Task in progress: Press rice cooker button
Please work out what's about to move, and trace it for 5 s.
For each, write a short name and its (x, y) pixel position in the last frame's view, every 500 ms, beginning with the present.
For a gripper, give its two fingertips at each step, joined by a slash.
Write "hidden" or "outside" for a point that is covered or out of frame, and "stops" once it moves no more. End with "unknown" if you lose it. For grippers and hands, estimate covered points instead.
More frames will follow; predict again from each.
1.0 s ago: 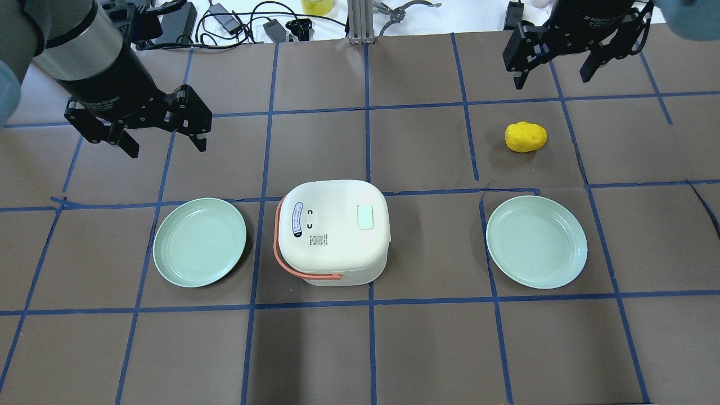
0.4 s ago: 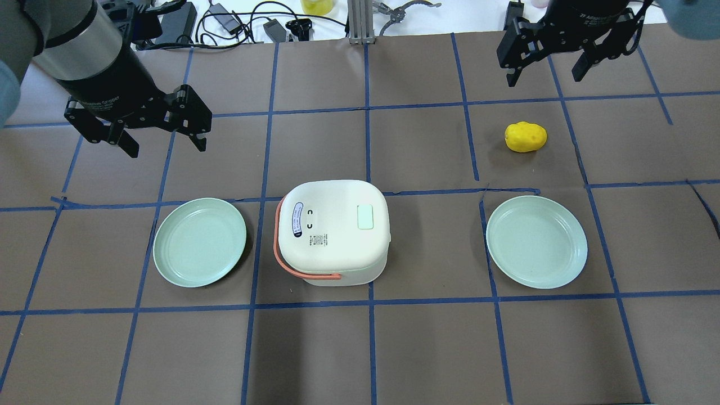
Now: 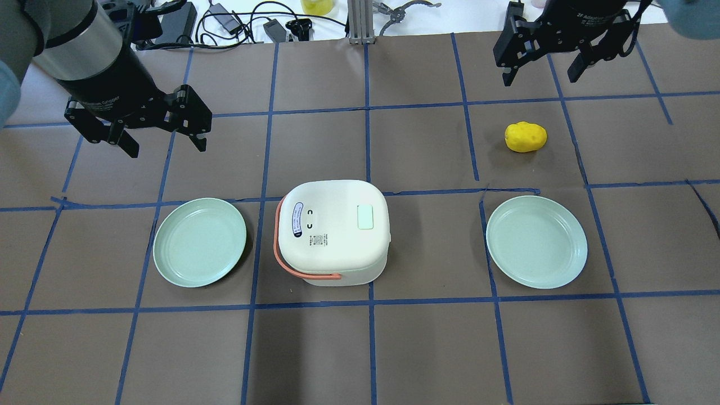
robot's right gripper: (509, 81)/(569, 78) (510, 83)/(571, 79) (508, 90)/(550, 88) (450, 118)/(469, 115) (409, 164)/(410, 164) (381, 189)/(381, 189) (369, 193)/(369, 193) (362, 208)/(363, 208) (363, 212)/(363, 212) (365, 216)/(365, 216) (369, 221)/(369, 221)

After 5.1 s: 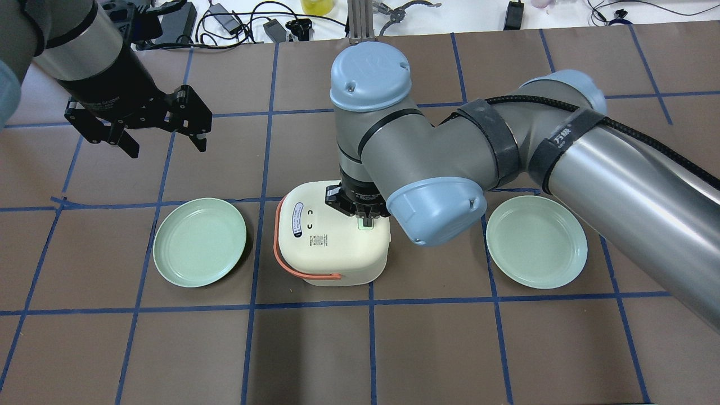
robot's right gripper: (369, 221)/(369, 221) (367, 221)/(367, 221) (366, 219)/(367, 219) (365, 201)/(366, 201) (387, 155)/(394, 155) (415, 111)/(464, 115) (458, 92)/(518, 92) (503, 79)/(564, 73) (531, 66)/(593, 59) (537, 67)/(600, 60) (540, 70)/(604, 63)

